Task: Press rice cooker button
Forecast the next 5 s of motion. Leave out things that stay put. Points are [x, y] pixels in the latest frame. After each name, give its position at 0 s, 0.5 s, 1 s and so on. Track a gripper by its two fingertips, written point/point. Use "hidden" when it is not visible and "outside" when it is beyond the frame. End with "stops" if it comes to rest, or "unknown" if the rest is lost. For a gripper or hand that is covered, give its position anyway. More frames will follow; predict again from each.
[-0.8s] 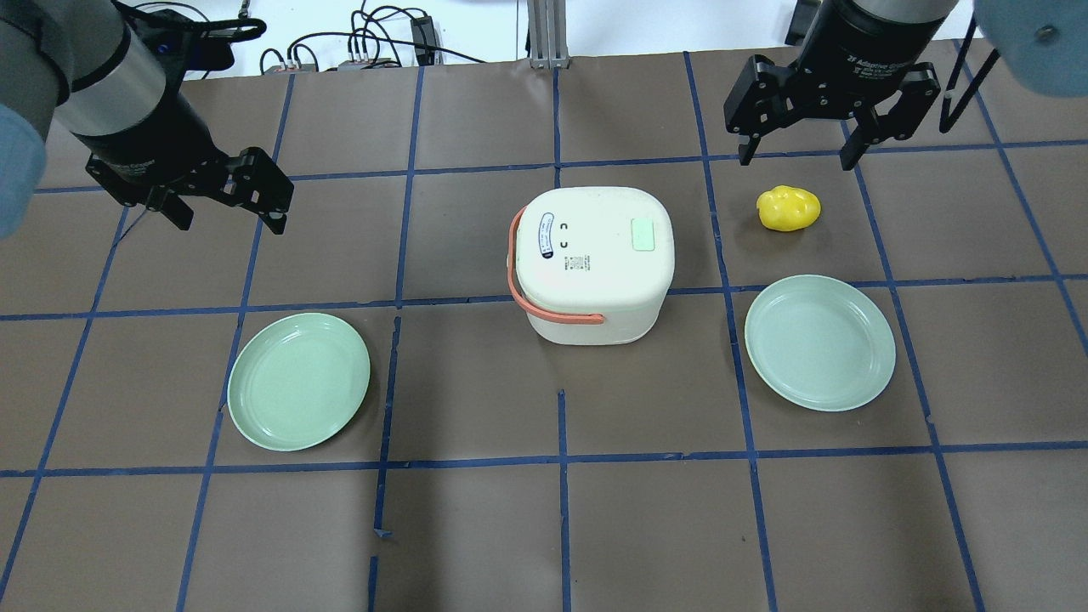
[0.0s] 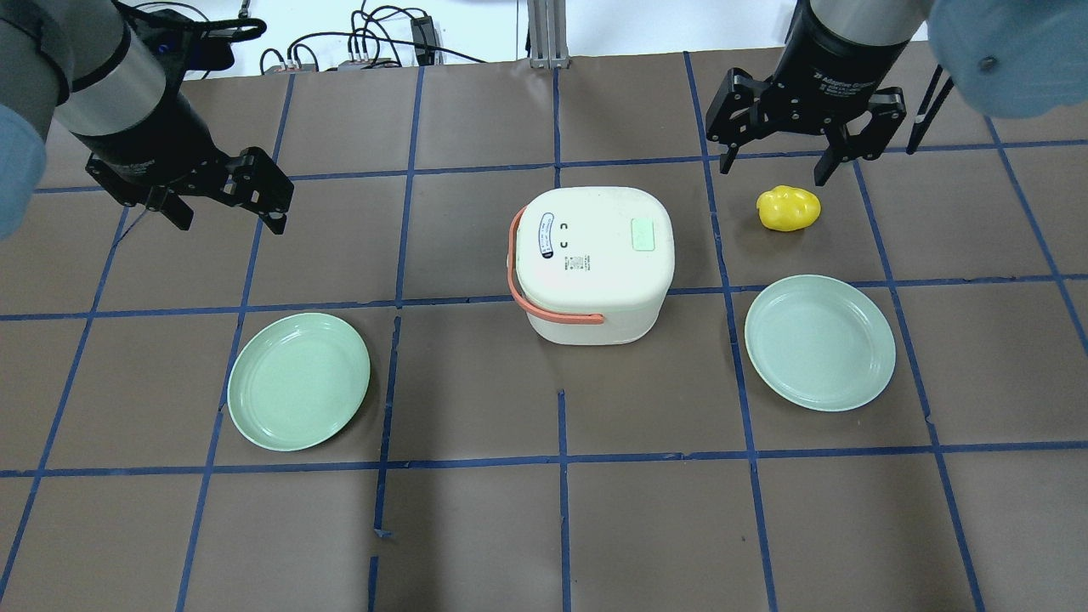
white rice cooker lid: [593, 243] [593, 243] [593, 243] [593, 243] [593, 243] [593, 243] [580, 232] [563, 218] [547, 204] [528, 203] [522, 202]
robot's right gripper: [728, 166]/[815, 177] [672, 179]/[734, 189] [672, 200]/[683, 202] [657, 220]/[658, 220] [651, 216]/[651, 216] [649, 224]/[649, 224] [648, 228]/[648, 228] [647, 209]/[650, 209] [664, 144]/[715, 149] [737, 134]/[833, 137] [746, 152]/[844, 153]

